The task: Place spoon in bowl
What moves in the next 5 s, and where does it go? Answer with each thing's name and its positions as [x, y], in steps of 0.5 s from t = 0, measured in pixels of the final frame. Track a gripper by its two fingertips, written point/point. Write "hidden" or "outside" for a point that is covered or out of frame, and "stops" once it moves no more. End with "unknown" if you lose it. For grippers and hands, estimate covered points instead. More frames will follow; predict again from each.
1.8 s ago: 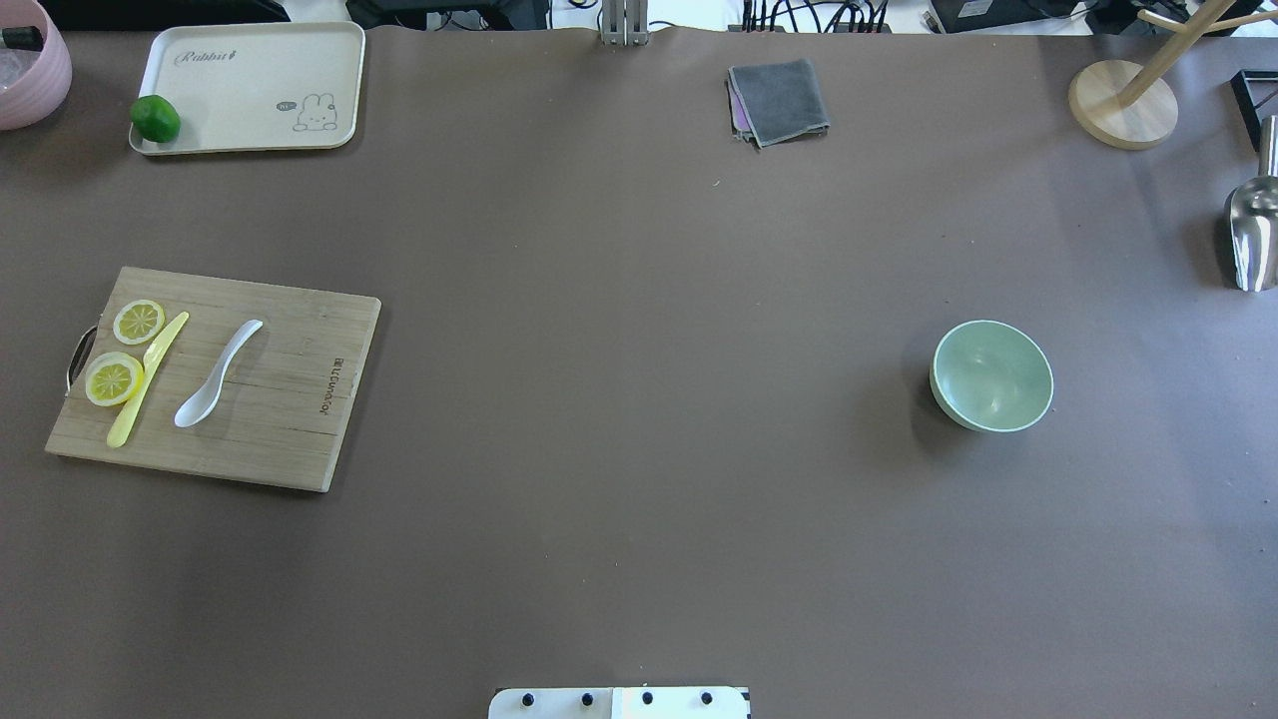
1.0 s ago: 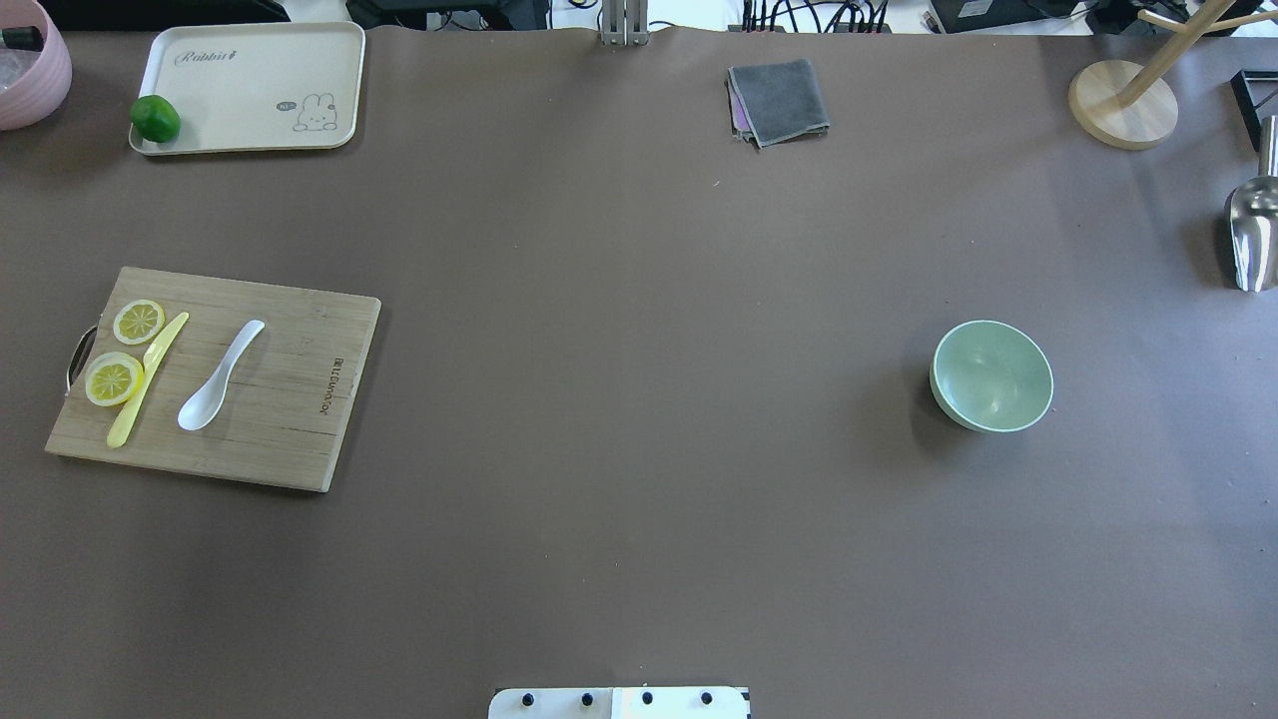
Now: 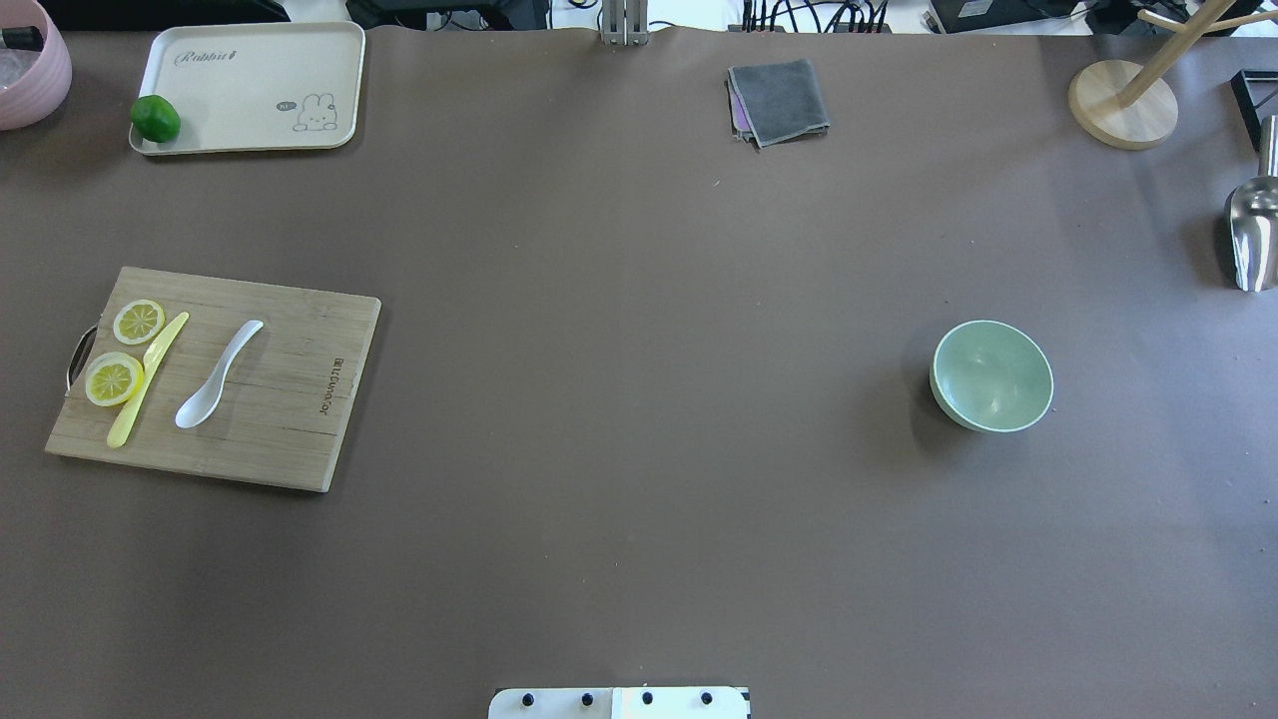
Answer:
green bowl: [992, 375] [992, 375] [992, 375] [992, 375] [992, 375] [992, 375] [992, 375] [937, 359] [839, 331] [739, 305] [638, 338]
robot's right gripper: outside outside outside [1263, 266]/outside [1084, 289]/[1147, 264] [1013, 333]/[1074, 314] [998, 370]/[1055, 351] [1001, 371]/[1020, 364] [947, 332]/[950, 332] [780, 313]/[783, 313] [684, 344]/[687, 344]

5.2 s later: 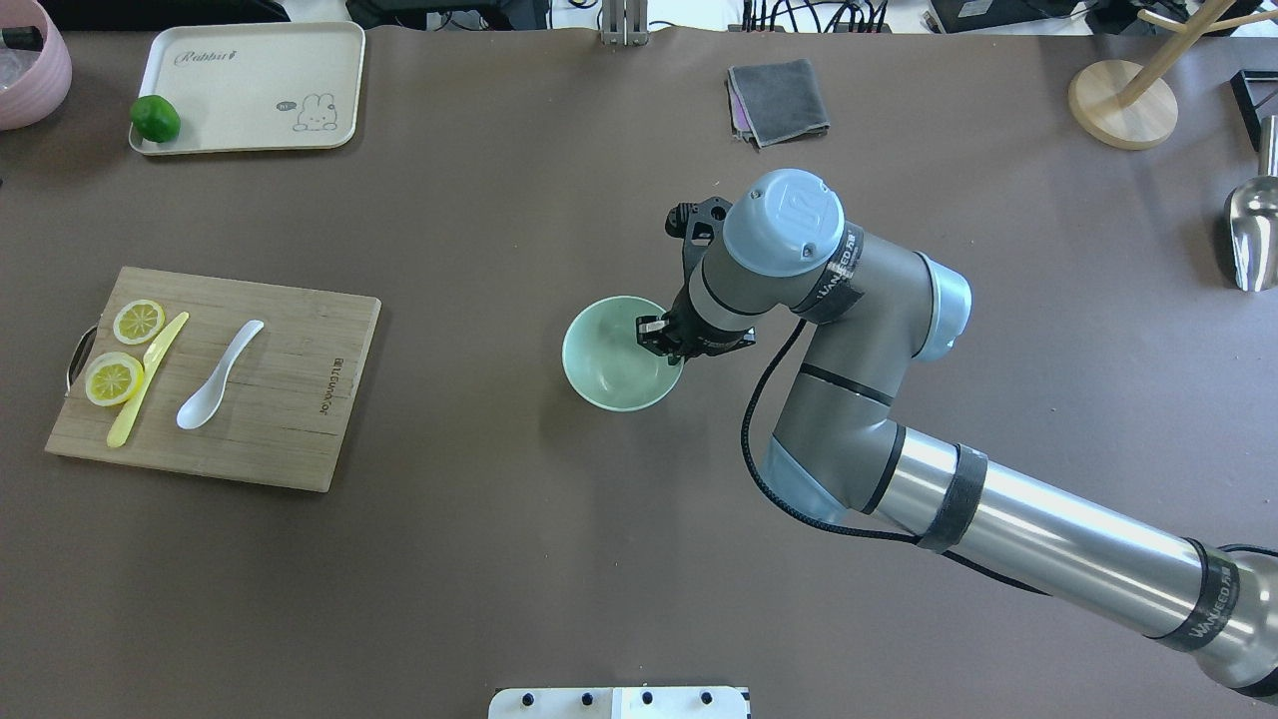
white spoon: [218, 375] [218, 375] [218, 375] [218, 375] [218, 375] [218, 375] [224, 377] [258, 369] [422, 319] [574, 316] [607, 332]
robot's left gripper: outside outside/[22, 187] [44, 191]/[113, 208] [162, 270]/[225, 291] [213, 327]/[274, 350] [207, 347]/[262, 368] [226, 360]/[248, 368] [271, 348]/[275, 349] [434, 294]/[438, 295] [576, 286]/[581, 286] [611, 300]/[615, 300]
robot's right gripper: [673, 356]/[677, 356] [655, 359]/[660, 359] [660, 285]/[725, 289] [785, 238]/[854, 231] [868, 214]/[937, 211] [901, 205]/[972, 203] [908, 201]/[979, 199] [926, 198]/[999, 197] [980, 200]/[1053, 198] [1109, 229]/[1182, 213] [1176, 229]/[1252, 212]

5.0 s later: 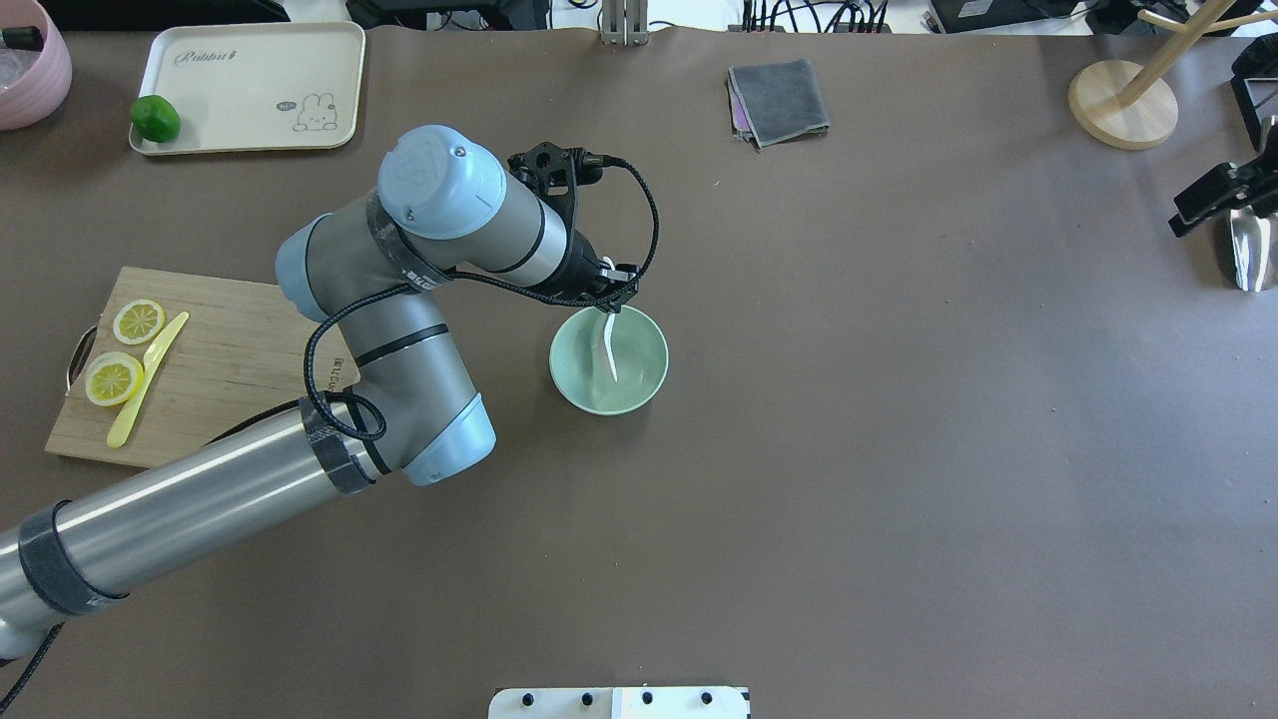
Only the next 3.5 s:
robot's left gripper: [611, 304]/[615, 304] [581, 318]/[614, 318] [425, 191]/[500, 197] [59, 99]/[142, 118] outside outside outside outside
robot's right gripper: [1177, 229]/[1253, 211] [1190, 225]/[1267, 209] [1219, 237]/outside outside outside outside outside outside

